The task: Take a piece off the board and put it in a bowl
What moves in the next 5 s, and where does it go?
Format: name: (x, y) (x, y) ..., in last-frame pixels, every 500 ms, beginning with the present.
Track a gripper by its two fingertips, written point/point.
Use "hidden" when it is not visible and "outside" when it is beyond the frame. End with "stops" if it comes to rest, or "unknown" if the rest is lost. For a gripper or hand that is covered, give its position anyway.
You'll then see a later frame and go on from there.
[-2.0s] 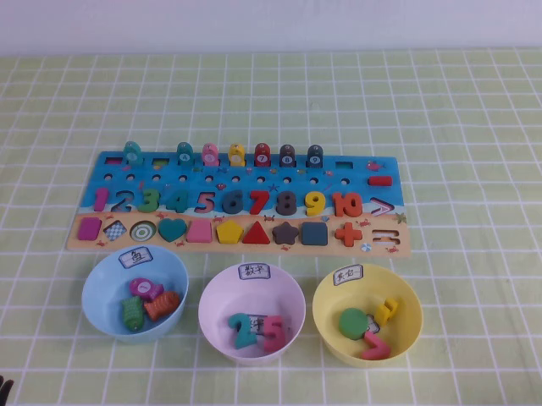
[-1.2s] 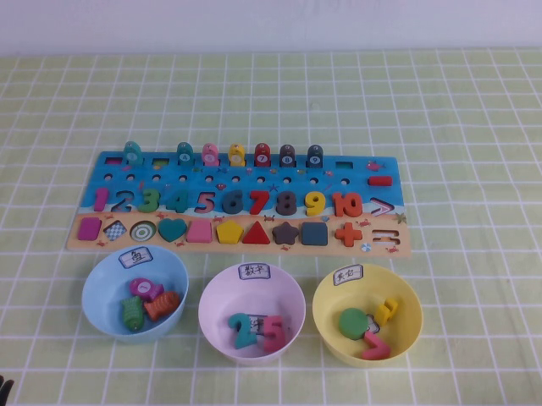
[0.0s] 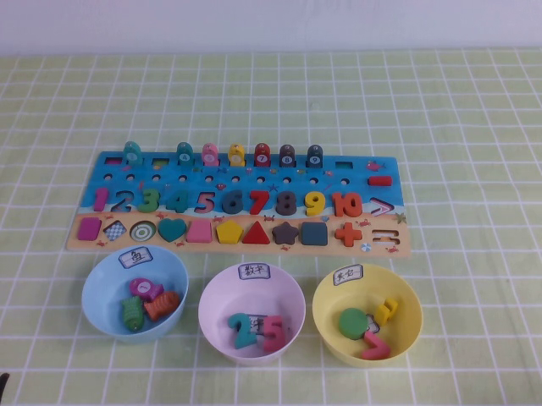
robot's left gripper: outside outside outside (30, 301)/(30, 301) (34, 269)/(34, 269) (51, 275)/(51, 275) (50, 279)/(50, 279) (50, 278)/(50, 278) (37, 268)/(73, 278) (54, 182)/(88, 193) (60, 214)/(90, 222)

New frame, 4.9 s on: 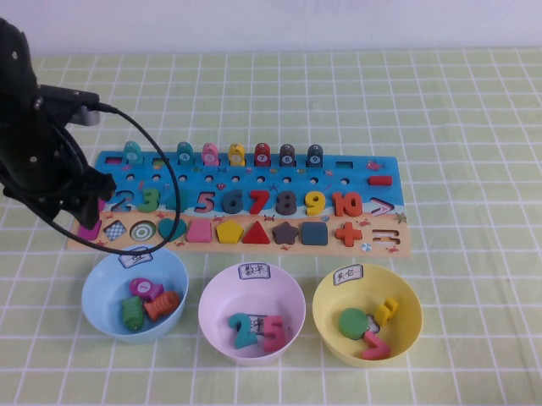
robot's left gripper: (59, 214)/(90, 222) (76, 218)/(104, 226) (75, 220)/(103, 228) (74, 213)/(102, 219) (76, 220)/(101, 225) (82, 228)/(97, 231) (82, 227)/(97, 230) (79, 219)/(94, 222) stops

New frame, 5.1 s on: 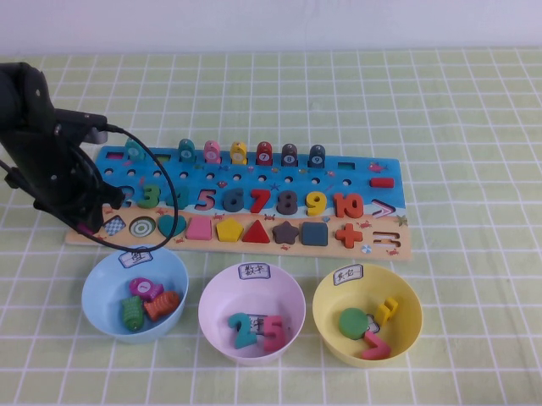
robot's right gripper: outside outside outside outside outside outside outside outside (534, 217)/(534, 217) (463, 179)/(463, 179) (398, 189)/(398, 189)

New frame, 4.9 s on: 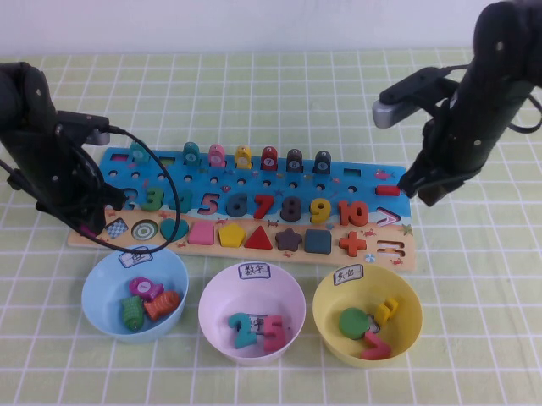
magenta rectangular block: (91, 226) (91, 226) (91, 226) (89, 212) (83, 174) (150, 164) (227, 189) (303, 220) (341, 267) (362, 308) (373, 313)
yellow equals sign piece: (386, 310) (386, 310) (386, 310) (386, 310) (386, 310) (386, 310) (386, 310) (386, 310) (386, 310) (398, 318) (400, 321)
robot's left gripper: (82, 223)/(96, 226) (82, 222)/(96, 226) (82, 223)/(95, 226) (82, 216)/(96, 219) (69, 167)/(84, 170) (150, 154)/(163, 161) (220, 173)/(232, 183) (294, 203)/(304, 216) (340, 254)/(349, 268) (360, 301)/(368, 315) (358, 299)/(370, 320)
robot's right gripper: (406, 185)/(406, 185) (379, 210)/(379, 210) (371, 221)/(371, 221) (371, 225)/(371, 225) (371, 225)/(371, 225) (365, 197)/(365, 197) (397, 98)/(397, 98) (499, 62)/(499, 62) outside outside outside

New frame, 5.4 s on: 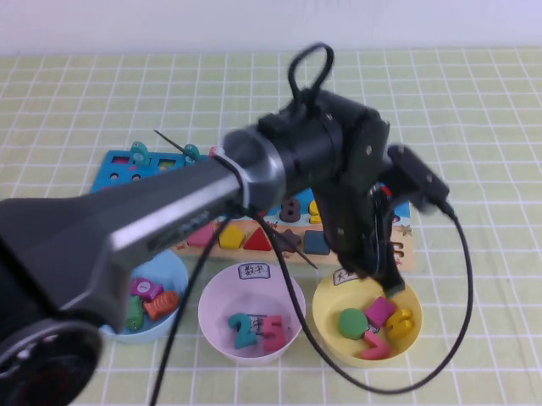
robot's left gripper: (365, 271)/(368, 276) (340, 177)/(341, 177) (141, 215)/(141, 216) (29, 314)/(30, 315) (52, 348)/(52, 349) (51, 354)/(51, 354) (51, 355)/(51, 355) (51, 355)/(51, 356) (50, 357)/(50, 358) (49, 363)/(49, 363) (49, 363)/(49, 363)

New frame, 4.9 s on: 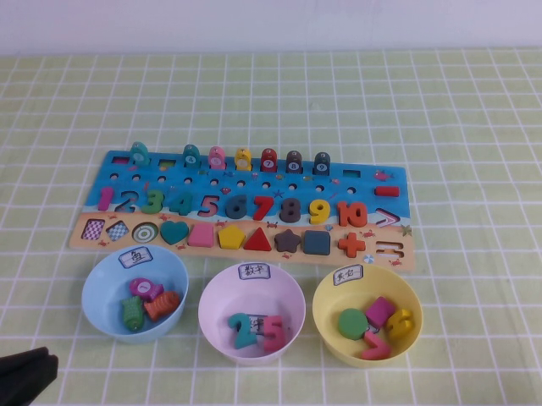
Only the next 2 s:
robot's left gripper: (49, 363)/(49, 363) (42, 361)/(42, 361) (16, 366)/(16, 366) outside outside

